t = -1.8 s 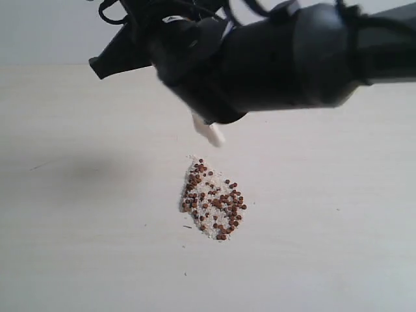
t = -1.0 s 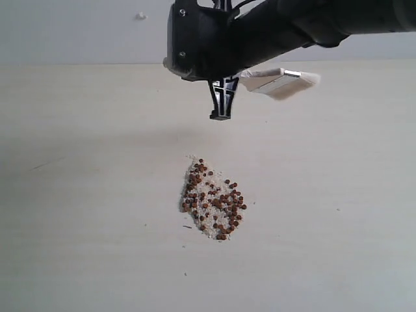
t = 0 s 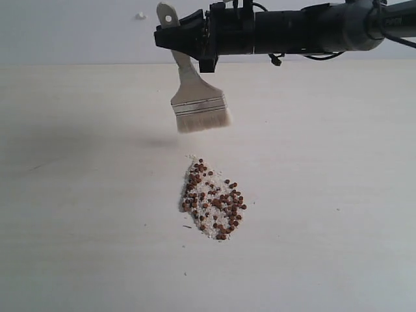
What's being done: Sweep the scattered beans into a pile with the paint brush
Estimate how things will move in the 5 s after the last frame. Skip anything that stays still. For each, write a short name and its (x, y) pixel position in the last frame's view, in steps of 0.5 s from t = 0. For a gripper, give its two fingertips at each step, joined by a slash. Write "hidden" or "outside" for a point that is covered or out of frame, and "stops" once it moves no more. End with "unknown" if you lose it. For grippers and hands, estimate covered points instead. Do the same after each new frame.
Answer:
wooden paint brush: (194, 84) (195, 103) (197, 122) (196, 115) (222, 81) (272, 73) (272, 108) (273, 143) (261, 152) (241, 144) (225, 139)
robot's right gripper: (159, 38)/(160, 35) (159, 76)/(160, 73) (156, 86)/(157, 84) (147, 75)/(148, 72) (162, 41)/(163, 38) (200, 24)/(204, 21) (286, 56)/(294, 55) (283, 84)/(292, 83) (240, 108)/(247, 107) (210, 92)/(218, 91) (219, 83)/(226, 82)

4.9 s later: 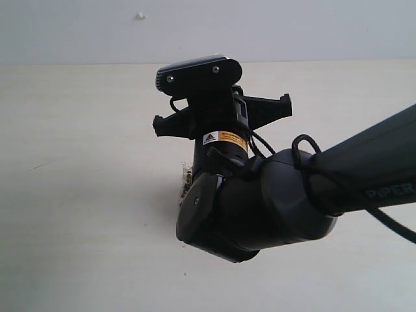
wooden paint brush: (225, 138) (225, 141) (223, 142) (215, 125) (212, 115) (224, 142) (237, 170) (233, 186) (224, 200) (216, 214) (203, 189)
brown beans and white grains: (211, 201) (209, 201) (206, 201) (205, 201) (205, 201) (205, 201) (205, 201) (205, 200) (204, 198) stops
robot's right gripper: (218, 82)/(225, 81) (235, 89)/(242, 87) (217, 84)/(224, 83) (208, 67)/(215, 66) (185, 58)/(193, 54) (155, 110)/(161, 103) (172, 113)/(175, 106) (193, 181)/(194, 174) (179, 193)/(180, 186) (155, 186)/(156, 179) (140, 147)/(141, 140)

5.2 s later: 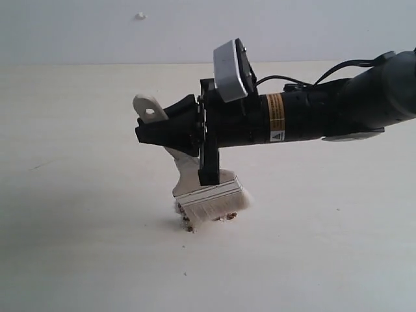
wooden paint brush: (198, 175) (221, 208) (228, 196) (223, 178) (215, 159) hidden hidden hidden (219, 151) (207, 133) (240, 122)
robot's right gripper: (137, 133)/(139, 127) (148, 181)/(147, 173) (160, 173)/(161, 166) (156, 158)/(157, 152) (143, 130)/(145, 124) (189, 70)/(194, 65) (219, 61)/(227, 58) (223, 106)/(230, 104) (218, 106)/(225, 104) (199, 93)/(205, 91) (206, 36)/(213, 33)

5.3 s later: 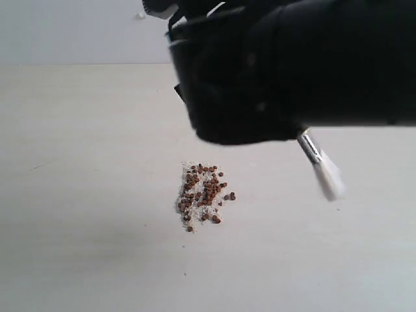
wooden paint brush: (296, 118) (324, 150) (324, 148) (312, 166) (308, 192) (307, 203) (306, 215) stops
robot's right gripper: (247, 45)/(255, 39) (257, 89)/(265, 86) (264, 100)/(270, 99) (280, 101)/(286, 104) (274, 135)/(280, 137) (276, 152)/(281, 154) (272, 149)/(288, 152) (275, 140)/(297, 143) (314, 89)/(315, 89) (400, 68)/(400, 68) outside

